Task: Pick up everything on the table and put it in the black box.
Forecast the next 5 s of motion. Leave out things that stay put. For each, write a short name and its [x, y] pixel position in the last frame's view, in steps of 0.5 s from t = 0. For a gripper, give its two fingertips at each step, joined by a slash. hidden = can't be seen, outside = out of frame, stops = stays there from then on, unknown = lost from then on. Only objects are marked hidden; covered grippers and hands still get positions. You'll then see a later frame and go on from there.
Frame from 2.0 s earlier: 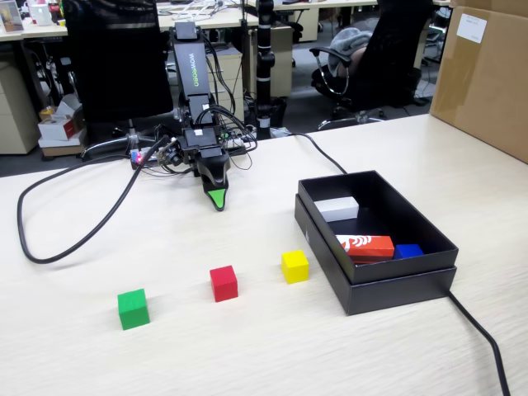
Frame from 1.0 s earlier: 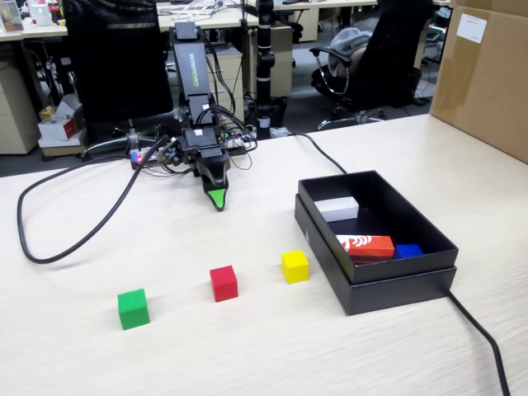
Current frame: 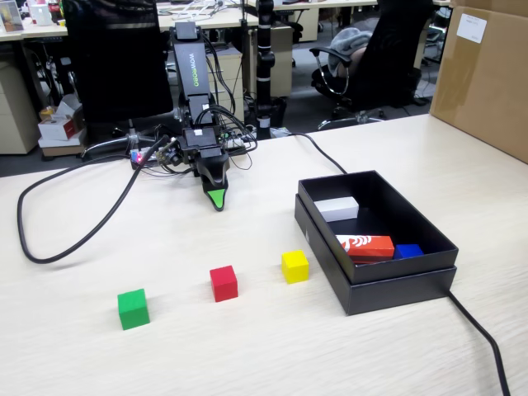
yellow cube: [295, 266] [295, 266] [295, 266] [295, 266] [295, 266] [295, 266] [295, 266] [295, 266] [292, 214] [289, 162] [346, 160]
black robot gripper: [220, 210]/[219, 185] [227, 198]/[230, 177] [236, 193]/[243, 178] [260, 215]/[271, 211] [283, 238]/[299, 245] [285, 246]/[301, 255] [288, 254]/[303, 265] [290, 262]/[305, 275] [288, 212]/[304, 223] [285, 163]/[303, 172] [343, 161]/[364, 167]

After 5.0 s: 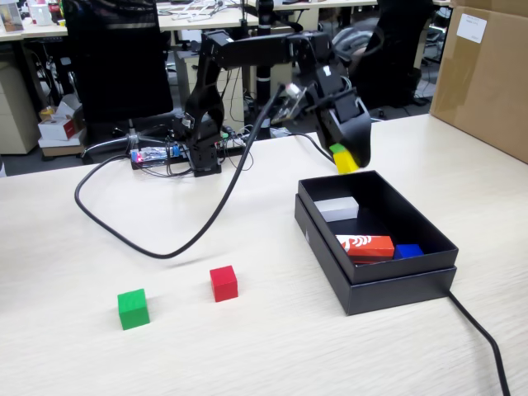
yellow cube: [346, 160] [346, 196] [345, 231] stops
red cube: [224, 284] [224, 284] [224, 284] [224, 284] [224, 284] [224, 284] [224, 284] [224, 284] [225, 281] [258, 192] [337, 186]
black robot gripper: [343, 161]/[364, 167] [339, 179]/[364, 181] [336, 198]/[365, 195] [272, 184]/[293, 167] [237, 235]/[246, 230] [225, 269]/[228, 275] [223, 277]/[226, 289] [223, 278]/[225, 294] [223, 275]/[225, 291] [250, 191]/[262, 200] [330, 189]/[346, 195]

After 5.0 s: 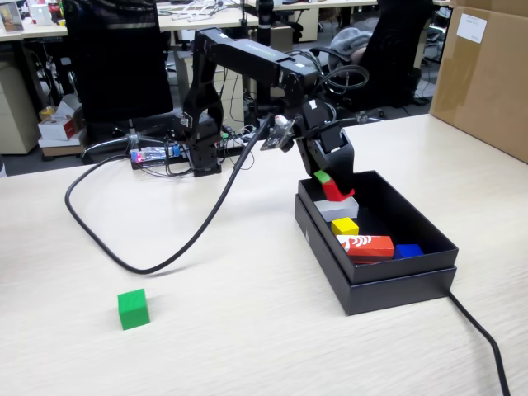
red cube: [337, 186] [339, 211] [337, 215] [335, 219] stops
black robot gripper: [330, 189]/[346, 195] [329, 201]/[356, 194] [256, 230]/[267, 225] [182, 258]/[178, 256] [139, 279]/[126, 280] [140, 288]/[128, 292] [142, 297]/[131, 304] [142, 301]/[131, 311] [136, 299]/[128, 312] [132, 297]/[124, 309] [142, 287]/[136, 298]

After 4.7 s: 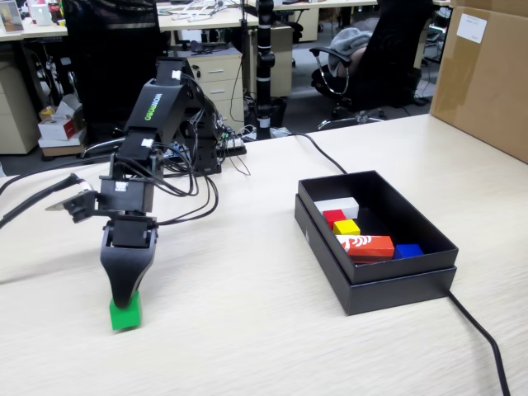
green cube: [125, 310] [148, 294] [218, 246] [320, 178] [358, 163] [353, 184] [348, 205] [346, 209] stops
black robot gripper: [131, 296]/[122, 308] [150, 281]/[144, 292] [214, 237]/[217, 243] [309, 174]/[324, 171] [337, 152]/[356, 141] [319, 157]/[339, 137] [302, 162]/[322, 134] [253, 204]/[266, 182] [228, 218]/[236, 198] [226, 213]/[231, 190] [227, 210]/[229, 184]

